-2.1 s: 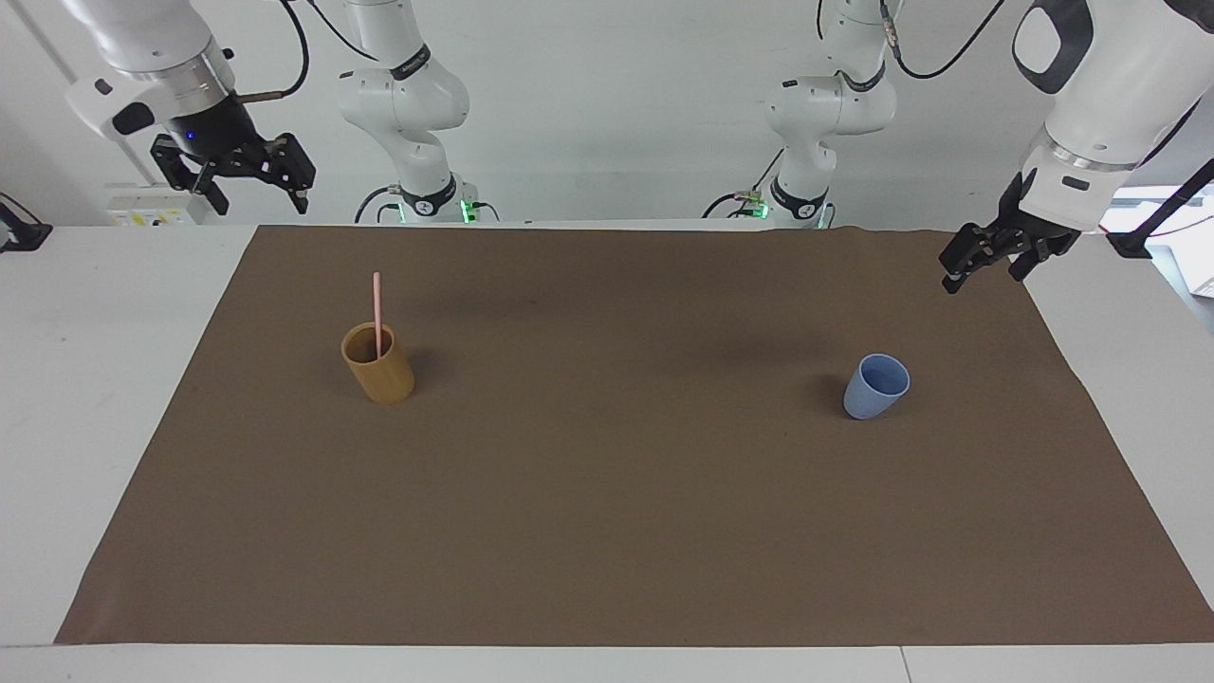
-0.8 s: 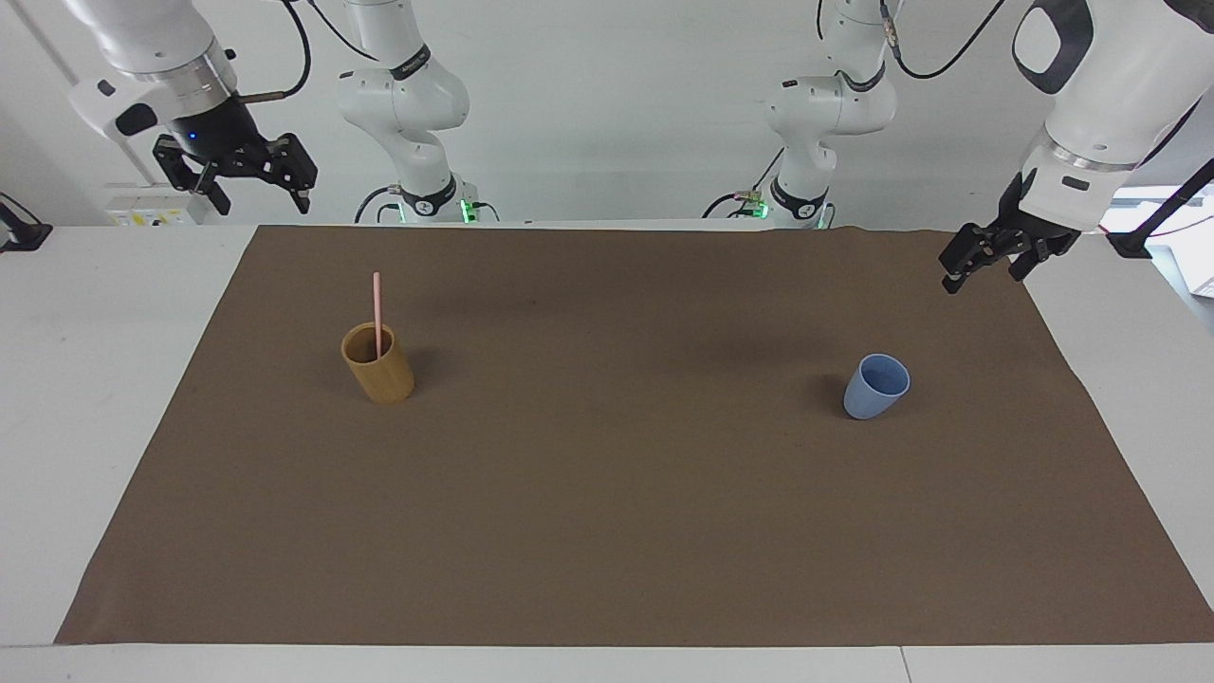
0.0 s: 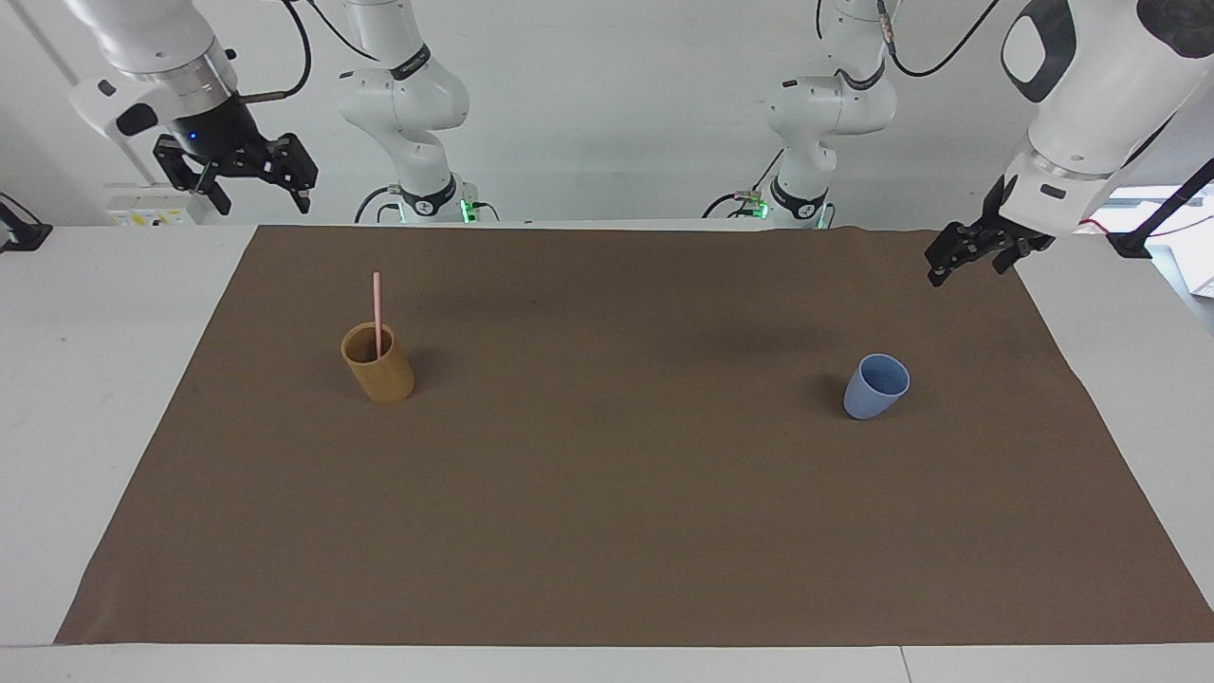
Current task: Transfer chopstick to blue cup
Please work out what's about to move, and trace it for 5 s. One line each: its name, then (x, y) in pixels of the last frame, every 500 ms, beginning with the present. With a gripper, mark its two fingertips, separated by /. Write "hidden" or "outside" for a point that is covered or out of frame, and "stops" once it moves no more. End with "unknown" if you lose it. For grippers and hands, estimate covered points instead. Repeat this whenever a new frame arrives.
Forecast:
blue cup: (876, 385) (876, 385) (874, 387) (855, 392) (742, 375) (680, 356) stops
robot's left gripper: (938, 281)/(999, 268) (903, 341)/(954, 329) (885, 385)/(925, 374) (872, 389)/(875, 388) (746, 366)/(748, 365) (694, 354)/(712, 349) (754, 341)/(805, 321) (963, 293)/(1024, 284) (955, 290)/(1018, 283) (964, 277)/(1029, 270) (968, 277)/(1032, 269)
robot's right gripper: (230, 210)/(304, 209) (230, 210)/(304, 209) (233, 210)/(306, 209) (235, 210)/(308, 208) (236, 204)/(308, 203) (264, 229)/(331, 227) (315, 272)/(375, 270) (338, 305)/(389, 304) (366, 305)/(403, 306) (369, 306)/(401, 307) (369, 309)/(394, 309)

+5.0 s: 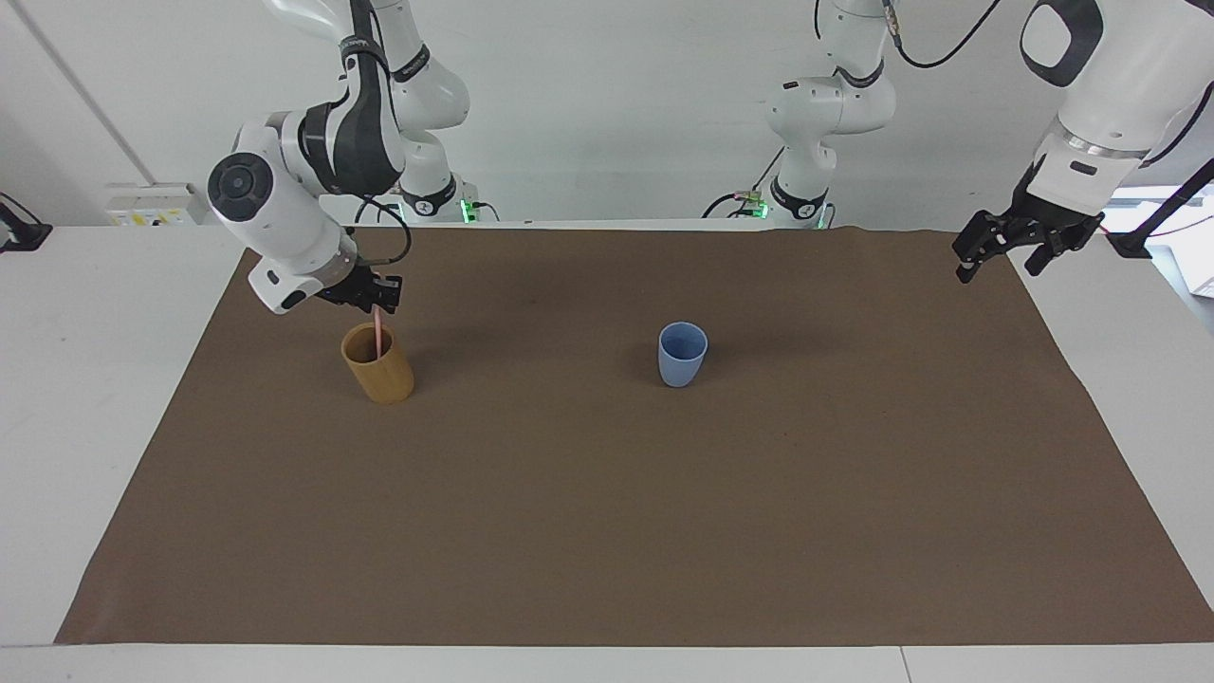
pink chopstick: (377, 332) (383, 334) (363, 297) (418, 232) (603, 232) (670, 268) (675, 287) (677, 311) (683, 321) stops
robot's left gripper: (968, 277)/(1032, 269) (968, 277)/(1032, 269) (968, 277)/(1032, 269) (968, 277)/(1032, 269) (968, 277)/(1032, 269) (968, 277)/(1032, 269) (968, 277)/(1032, 269) (968, 277)/(1032, 269) (968, 277)/(1032, 269) (937, 276)/(1003, 271) (897, 271)/(963, 267)
robot's right gripper: (369, 309)/(394, 309) (380, 306)/(385, 306) (356, 257)/(361, 257) (385, 176)/(391, 175) (584, 181)/(589, 180) (665, 222)/(670, 222) (671, 238)/(675, 238) (669, 260)/(680, 260) (606, 267)/(658, 266) (367, 285)/(429, 280) (253, 235)/(325, 240)

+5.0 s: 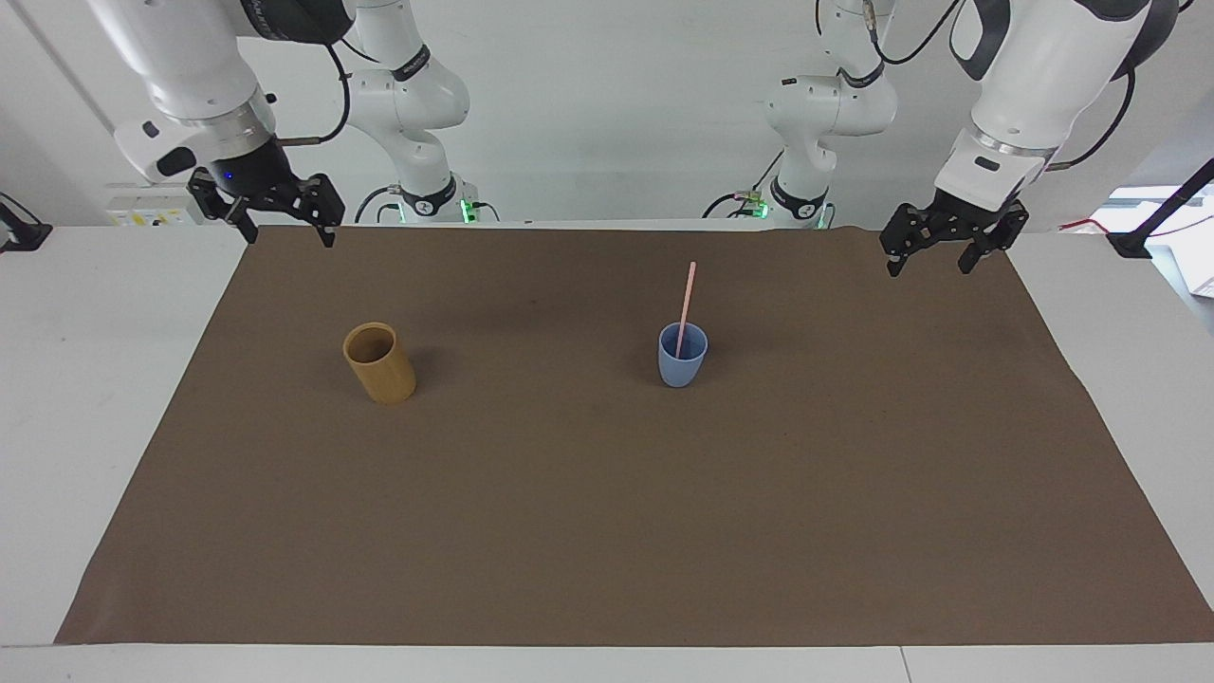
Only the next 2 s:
robot's left gripper: (898, 271)/(964, 268) (911, 269)/(977, 264) (938, 268)/(1004, 260) (938, 268)/(1003, 260) unknown
robot's right gripper: (258, 240)/(330, 243) (213, 199)/(289, 204) stops

